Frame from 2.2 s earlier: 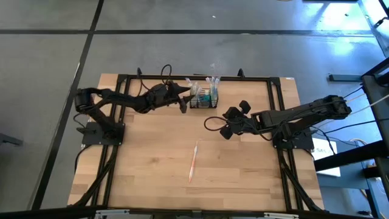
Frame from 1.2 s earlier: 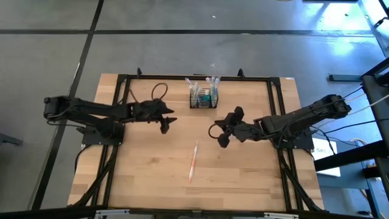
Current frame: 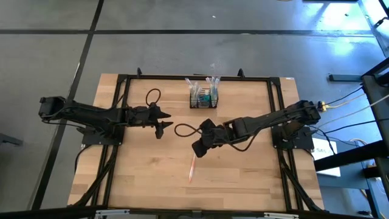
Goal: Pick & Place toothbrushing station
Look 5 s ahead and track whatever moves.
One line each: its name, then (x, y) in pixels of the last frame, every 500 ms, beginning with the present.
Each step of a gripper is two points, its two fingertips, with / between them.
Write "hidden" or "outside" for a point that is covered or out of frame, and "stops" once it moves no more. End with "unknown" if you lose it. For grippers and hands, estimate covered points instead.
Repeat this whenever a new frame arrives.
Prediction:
orange wrapped toothbrush: (194, 161) (194, 161) (194, 161) (194, 161) (195, 159) (200, 153) (204, 146) (208, 140) (218, 124) (224, 112) (221, 99)
robot's left gripper: (171, 116)/(173, 122) (172, 120)/(173, 126) (172, 122)/(173, 128) (171, 122)/(173, 128) (171, 122)/(172, 129) stops
robot's right gripper: (198, 143)/(199, 143) (196, 149)/(202, 147) (194, 156)/(201, 153) (193, 152)/(199, 150) (196, 147)/(200, 146) (200, 146)/(200, 146) (201, 145)/(201, 145) (202, 132)/(202, 131) (210, 114)/(210, 113) (221, 103)/(222, 103) (219, 93)/(220, 93)

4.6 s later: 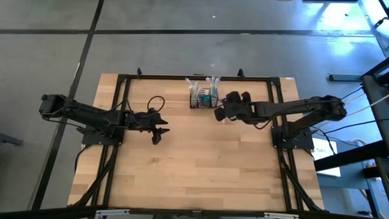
orange wrapped toothbrush: (226, 109) (220, 97) (216, 87) (215, 88) stops
robot's left gripper: (168, 124)/(170, 130) (168, 123)/(170, 129) (168, 123)/(170, 129) (168, 123)/(170, 129) (168, 123)/(170, 129) (168, 123)/(170, 129) (168, 123)/(170, 129) (168, 123)/(170, 129) (168, 123)/(170, 129) (169, 122)/(171, 128) (165, 120)/(165, 121)
robot's right gripper: (222, 100)/(223, 100) (219, 90)/(219, 90) (221, 78)/(221, 78) (218, 80)/(218, 80) (214, 85)/(215, 85) (213, 87)/(215, 86) (210, 90)/(218, 85) (212, 88)/(219, 84) (214, 86)/(222, 81) (212, 101)/(218, 93) (219, 122)/(220, 113)

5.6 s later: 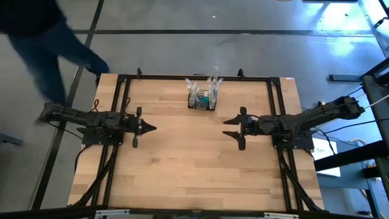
robot's right gripper: (222, 132)/(223, 123) (229, 127)/(230, 118) (239, 118)/(240, 108) (250, 114)/(250, 105) (244, 121)/(245, 112) (243, 121)/(244, 113) stops

